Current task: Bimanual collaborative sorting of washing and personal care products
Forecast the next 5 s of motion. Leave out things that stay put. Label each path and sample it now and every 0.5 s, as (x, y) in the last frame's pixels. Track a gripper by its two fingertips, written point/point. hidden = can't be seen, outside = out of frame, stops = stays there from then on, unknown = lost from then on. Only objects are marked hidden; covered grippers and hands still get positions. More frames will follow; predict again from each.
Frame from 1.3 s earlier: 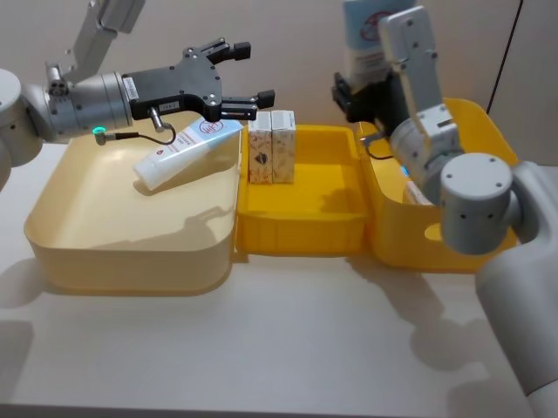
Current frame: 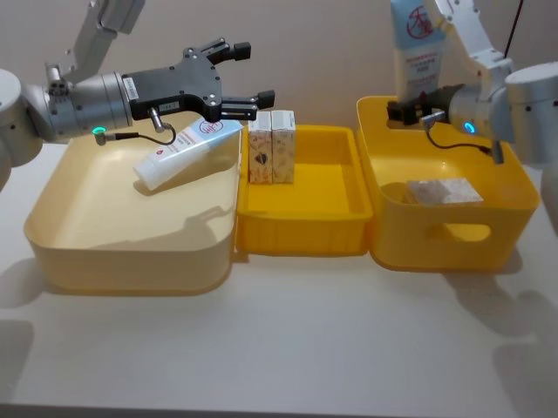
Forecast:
white and blue tube: (418, 50) (407, 94) (408, 170) stops
robot's right gripper: (394, 107)/(426, 94) (412, 139)/(441, 128) (416, 176)/(455, 164) (421, 187)/(461, 176) (423, 182)/(464, 170) (432, 163)/(477, 149) (450, 138)/(501, 123) (461, 120)/(517, 102) (446, 117)/(502, 91) (476, 180)/(530, 144) (528, 288)/outside

